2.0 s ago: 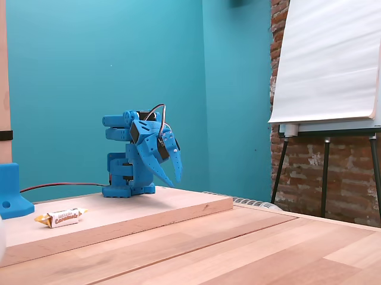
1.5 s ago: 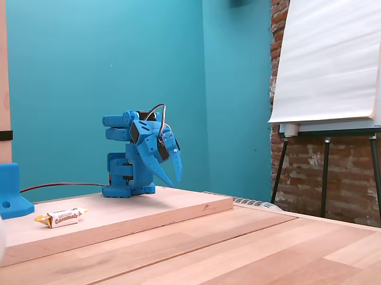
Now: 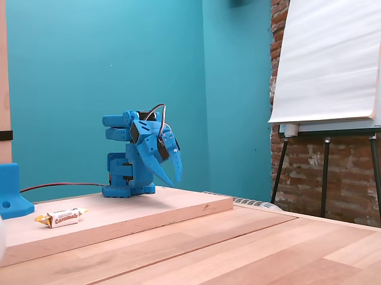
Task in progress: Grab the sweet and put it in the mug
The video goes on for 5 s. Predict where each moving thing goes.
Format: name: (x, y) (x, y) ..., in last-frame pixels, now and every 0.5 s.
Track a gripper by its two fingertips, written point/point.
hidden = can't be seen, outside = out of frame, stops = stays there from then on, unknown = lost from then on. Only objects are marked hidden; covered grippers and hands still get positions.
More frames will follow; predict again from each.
blue robot gripper: (173, 186)/(179, 181) (173, 186)/(179, 181) (158, 177)/(166, 172) (127, 165)/(134, 162) (90, 172)/(95, 164) (72, 188)/(86, 173) (71, 204)/(100, 189) (50, 203)/(72, 187) (52, 213)/(74, 202) (59, 215)/(85, 205) (59, 215)/(83, 207)

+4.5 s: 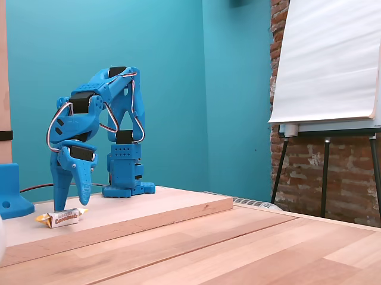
wrapped caramel sweet: (62, 218) (62, 218) (61, 218) (53, 196) (46, 174) (38, 153) (8, 131) hidden hidden hidden hidden
blue robot gripper: (59, 215)/(85, 205) (59, 215)/(83, 207) (59, 216)/(66, 217) (54, 194)/(58, 194) (48, 172)/(50, 170) (43, 150)/(42, 147) (7, 129)/(7, 125) outside outside outside outside

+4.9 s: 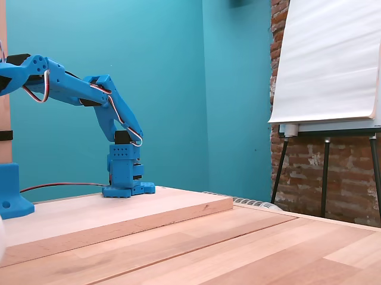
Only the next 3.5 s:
blue robot gripper: outside outside outside (77, 170)/(81, 167) (150, 191)/(155, 187) (166, 202)/(173, 198) stops

